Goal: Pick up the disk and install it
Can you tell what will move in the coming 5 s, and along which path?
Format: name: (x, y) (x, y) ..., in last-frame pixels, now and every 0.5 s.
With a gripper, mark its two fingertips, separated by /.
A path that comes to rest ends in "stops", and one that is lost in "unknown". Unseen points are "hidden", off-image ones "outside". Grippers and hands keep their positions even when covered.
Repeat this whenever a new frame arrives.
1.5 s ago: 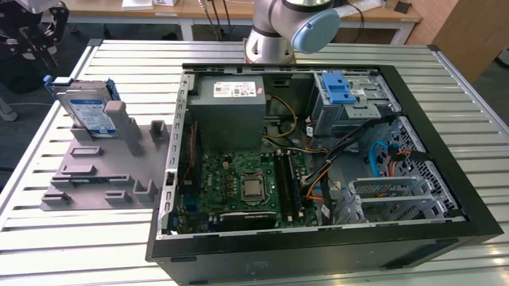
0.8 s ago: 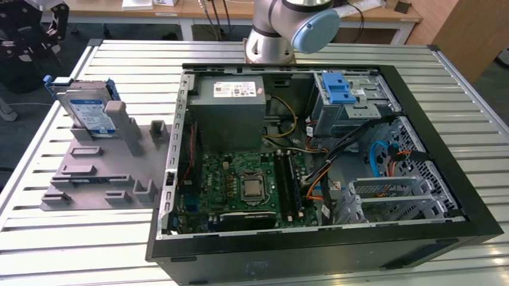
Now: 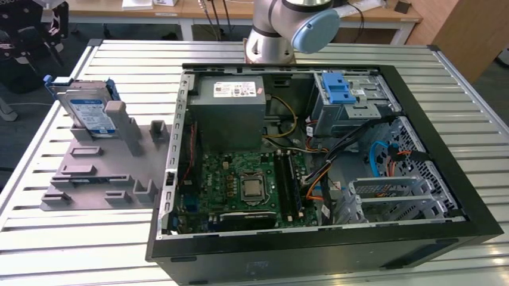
gripper: (60, 68)/(45, 75) (64, 66)/(40, 77) (64, 67)/(40, 78) (63, 67)/(40, 79) (63, 68)/(41, 80) (65, 67)/(42, 83) (66, 69)/(46, 86) (67, 71)/(49, 88) (68, 72)/(51, 89) (68, 71)/(53, 88) (67, 73)/(55, 89)

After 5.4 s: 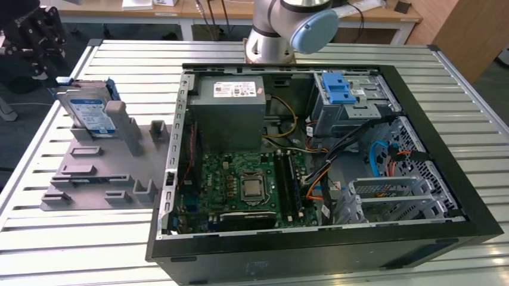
gripper: (66, 75)/(55, 90) (67, 77)/(57, 91) (69, 77)/(59, 91) (69, 79)/(59, 94) (72, 81)/(60, 98) (73, 84)/(62, 101) (74, 86)/(63, 102) (75, 88)/(65, 104) (77, 90)/(66, 106) (77, 93)/(68, 107) (78, 95)/(69, 108)

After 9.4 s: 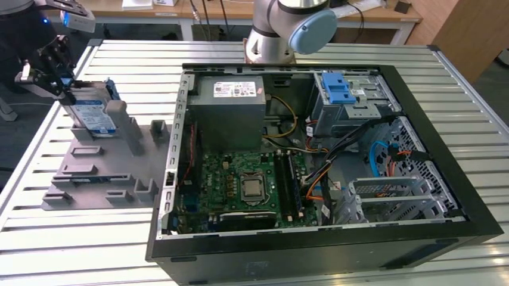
hard disk in blue caddy: (91, 108) (90, 107) (90, 106) (90, 105) (89, 103) (88, 101) (87, 99) (86, 97) (85, 95) (84, 93) (83, 91)
gripper: (77, 97)/(71, 107) (76, 97)/(71, 106) (75, 95)/(70, 105) (74, 94)/(69, 103) (73, 91)/(67, 101) (71, 89)/(66, 98) (70, 86)/(64, 96) (68, 84)/(63, 94) (67, 82)/(61, 92) (66, 80)/(60, 90) (64, 78)/(58, 88)

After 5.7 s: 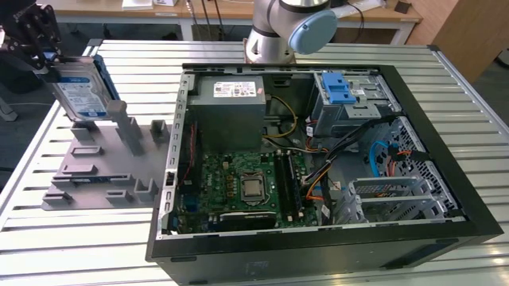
hard disk in blue caddy: (82, 88) (82, 88) (82, 87) (81, 86) (80, 85) (80, 83) (80, 81) (79, 80) (78, 79) (78, 77) (76, 75)
gripper: (62, 75)/(56, 84) (62, 73)/(55, 83) (61, 73)/(55, 83) (61, 72)/(54, 82) (60, 71)/(53, 80) (59, 69)/(52, 79) (58, 68)/(51, 77) (57, 66)/(50, 75) (56, 64)/(49, 74) (55, 63)/(48, 72) (53, 60)/(46, 70)

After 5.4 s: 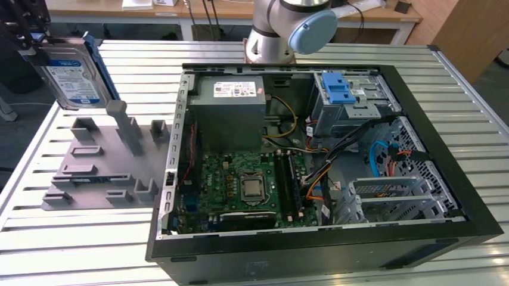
hard disk in blue caddy: (76, 73) (75, 71) (74, 69) (73, 67) (72, 66) (71, 64) (71, 62) (70, 60) (69, 57) (67, 54) (66, 52)
gripper: (52, 58)/(45, 68) (50, 56)/(43, 65) (49, 54)/(42, 63) (48, 52)/(41, 62) (47, 50)/(39, 59) (45, 48)/(38, 57) (44, 45)/(36, 55) (42, 43)/(35, 53) (41, 41)/(33, 50) (39, 38)/(31, 47) (37, 35)/(29, 44)

